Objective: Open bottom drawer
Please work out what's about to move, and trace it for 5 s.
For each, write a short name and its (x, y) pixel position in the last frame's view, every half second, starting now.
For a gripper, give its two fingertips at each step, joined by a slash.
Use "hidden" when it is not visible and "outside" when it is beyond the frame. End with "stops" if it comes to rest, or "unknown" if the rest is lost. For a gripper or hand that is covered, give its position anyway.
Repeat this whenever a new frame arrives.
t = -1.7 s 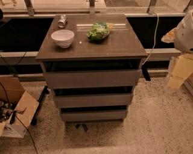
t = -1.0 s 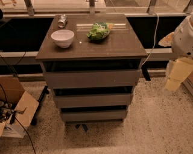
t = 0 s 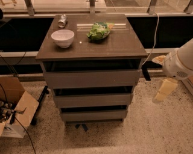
robot gripper: (152, 60)/(155, 101) (152, 69)/(156, 106) (152, 72)/(157, 108) (150, 75)/(154, 111) (140, 83)/(142, 116) (131, 89)/(132, 121) (127, 92)/(128, 122) (125, 96)/(123, 124) (123, 99)/(122, 126) (122, 102)/(120, 127) (122, 103)/(119, 128)

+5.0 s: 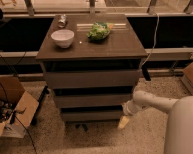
robot gripper: (122, 103)/(119, 128) (120, 106)/(117, 128) (119, 107)/(115, 127) (118, 107)/(113, 126) (118, 108)/(112, 126) (117, 108)/(111, 124) (117, 109)/(113, 120) (116, 112)/(114, 118) (115, 114)/(114, 119) (114, 115)/(113, 121) (114, 115)/(112, 126)

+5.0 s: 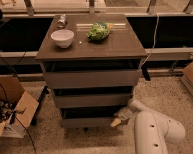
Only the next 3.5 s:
gray drawer: (94, 117) (94, 117) (94, 117) (94, 119) (94, 121) (94, 121) (95, 122) (95, 125)
robot gripper: (114, 115)/(112, 126) (117, 113)/(113, 129) (119, 113)/(113, 130) (118, 118)/(115, 128) (117, 121)/(116, 128) (117, 121)/(115, 131) (119, 123)/(116, 138) (121, 128)/(117, 143)

